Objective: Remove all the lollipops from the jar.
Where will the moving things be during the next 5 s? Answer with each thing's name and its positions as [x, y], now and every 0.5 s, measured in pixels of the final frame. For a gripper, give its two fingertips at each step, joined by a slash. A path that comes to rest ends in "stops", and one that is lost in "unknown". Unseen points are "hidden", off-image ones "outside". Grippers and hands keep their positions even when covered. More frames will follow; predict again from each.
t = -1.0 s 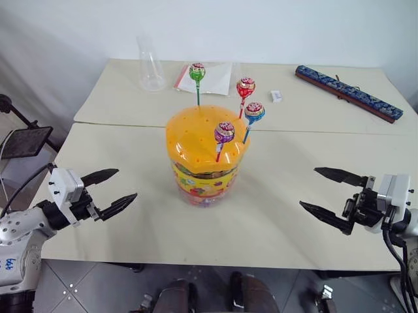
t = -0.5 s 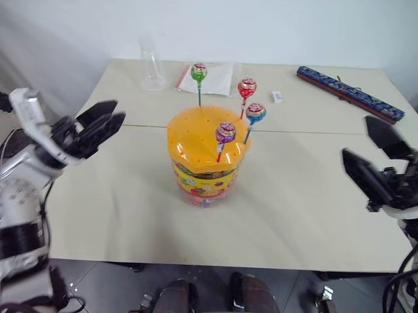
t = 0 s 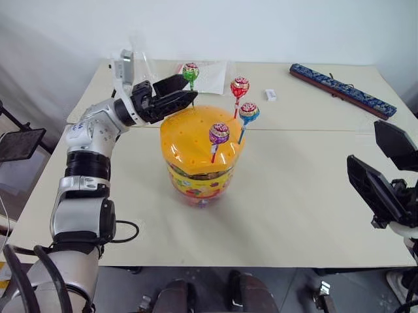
green lollipop: [191, 82] [196, 78] [125, 78] [104, 194] [109, 198] [105, 197] [103, 197] [107, 195] [103, 198] stops
blue lollipop: [248, 121] [251, 121] [230, 120] [244, 121] [236, 121] [229, 121] [227, 120] [310, 165] [321, 185] [303, 187] [288, 188]
purple lollipop: [218, 140] [220, 141] [201, 142] [214, 141] [207, 141] [200, 141] [193, 144] [198, 146] [193, 145] stops
red lollipop: [239, 95] [243, 95] [222, 95] [237, 96] [228, 96] [221, 95] [223, 98] [228, 99] [221, 98] stops
left gripper: [189, 78]/[198, 93] [202, 80]/[206, 83] [131, 82]/[134, 83] [107, 195]/[110, 197] [115, 182]/[118, 190] [120, 136]/[121, 158] [120, 132]/[121, 157] [131, 159]/[131, 193] [134, 162]/[133, 197] [125, 149]/[124, 181] [120, 138]/[121, 168]
right gripper: [375, 121]/[349, 156] [378, 131]/[349, 168] [276, 165]/[274, 218] [269, 167]/[269, 214] [264, 152]/[258, 193] [236, 127]/[223, 160] [217, 128]/[212, 138] [305, 170]/[303, 173] [297, 178]/[296, 188] [244, 160]/[246, 183] [195, 142]/[193, 177]

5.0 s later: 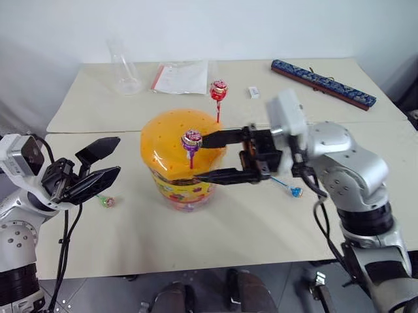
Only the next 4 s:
purple lollipop: [191, 147] [192, 147] [293, 101] [315, 146] [337, 190] [342, 199] [340, 198] stops
red lollipop: [218, 98] [221, 97] [229, 99] [224, 99] [219, 99] [217, 99] [251, 119] [310, 153] [347, 180]
left gripper: [120, 138]/[121, 168] [124, 134]/[125, 164] [131, 143]/[129, 181] [111, 139]/[112, 171] [90, 136]/[94, 161] [93, 137]/[98, 163] [106, 140]/[109, 171] [123, 149]/[124, 185] [135, 155]/[134, 194]
right gripper: [195, 142]/[193, 177] [181, 153]/[182, 158] [280, 108]/[279, 112] [275, 94]/[269, 109] [271, 79]/[260, 107] [230, 98]/[217, 120] [252, 124]/[244, 136] [309, 156]/[305, 162] [347, 180]/[345, 185]

